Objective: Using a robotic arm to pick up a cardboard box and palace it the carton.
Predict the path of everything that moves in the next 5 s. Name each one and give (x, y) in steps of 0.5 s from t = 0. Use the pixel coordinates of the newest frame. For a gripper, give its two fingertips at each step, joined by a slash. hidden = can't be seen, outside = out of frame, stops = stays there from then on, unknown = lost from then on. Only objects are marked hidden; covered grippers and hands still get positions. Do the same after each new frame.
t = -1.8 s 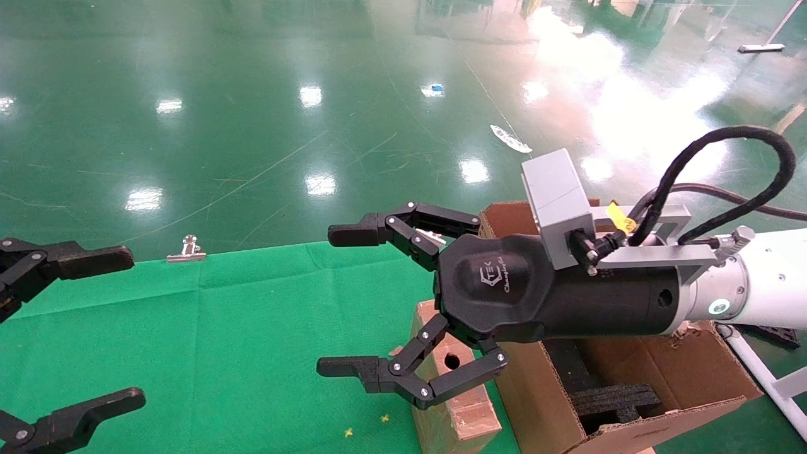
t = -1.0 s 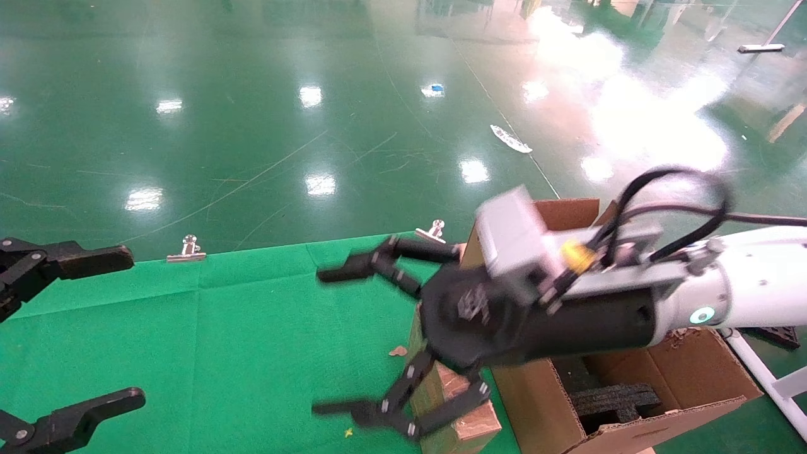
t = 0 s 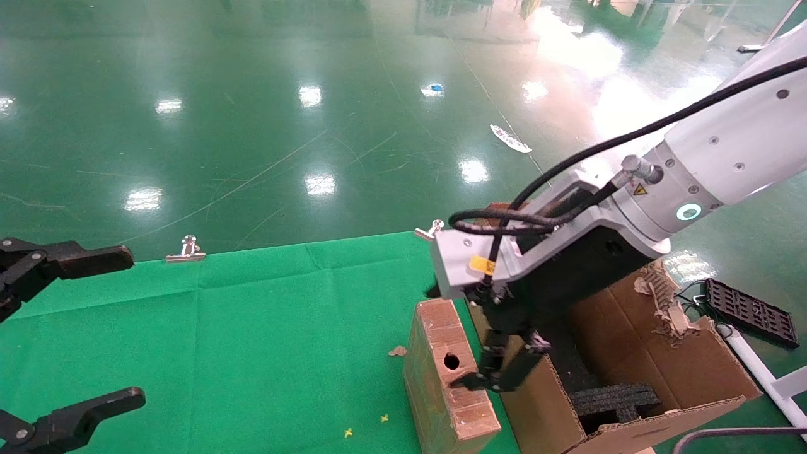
small brown cardboard box: (448, 383) (448, 383) (448, 383) (448, 383) (450, 383) (456, 381) (453, 336) (467, 158) (634, 182) (654, 285) (648, 317)
robot's left gripper: outside/(29, 319) outside/(29, 319) outside/(29, 319) outside/(29, 319) outside/(29, 319) (41, 452)/(36, 323) (60, 420)/(55, 339) (70, 388)/(68, 361) (70, 378)/(70, 370) (70, 388)/(68, 361) (60, 420)/(55, 339)
robot's right gripper: (447, 395)/(425, 325) (502, 413)/(477, 347) (474, 398)/(484, 340) (440, 400)/(472, 360) (444, 412)/(475, 370) (459, 416)/(484, 379) (451, 379)/(466, 358) (489, 177)/(498, 171) (629, 204)/(638, 200) (661, 288)/(670, 286) (665, 329)/(673, 327)

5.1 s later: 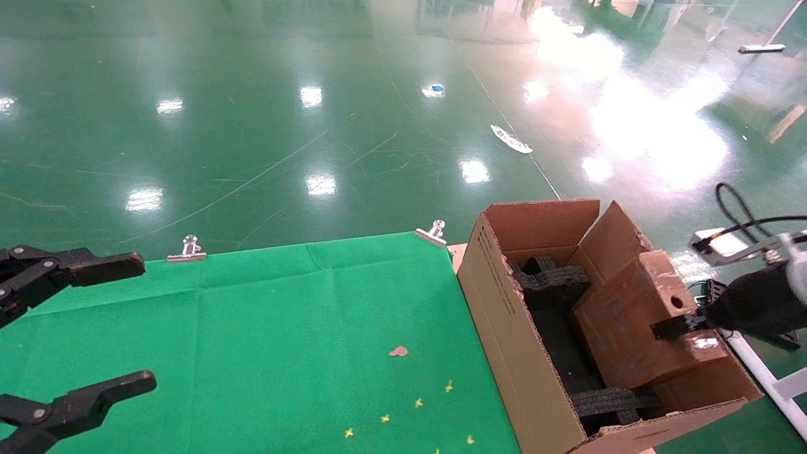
small brown cardboard box: (646, 320) (624, 332) (614, 337) (617, 333) (589, 342) stops
robot's left gripper: (56, 428)/(51, 334) outside/(34, 322) outside/(29, 319) stops
robot's right gripper: (660, 335)/(669, 333) (629, 357)/(637, 355) (621, 357)/(628, 355) (620, 349)/(633, 344) (605, 305)/(630, 294) (588, 194)/(624, 171) (527, 192)/(557, 161) (443, 228)/(465, 188) (377, 276)/(392, 219) (339, 339)/(347, 252) (337, 375)/(340, 268)

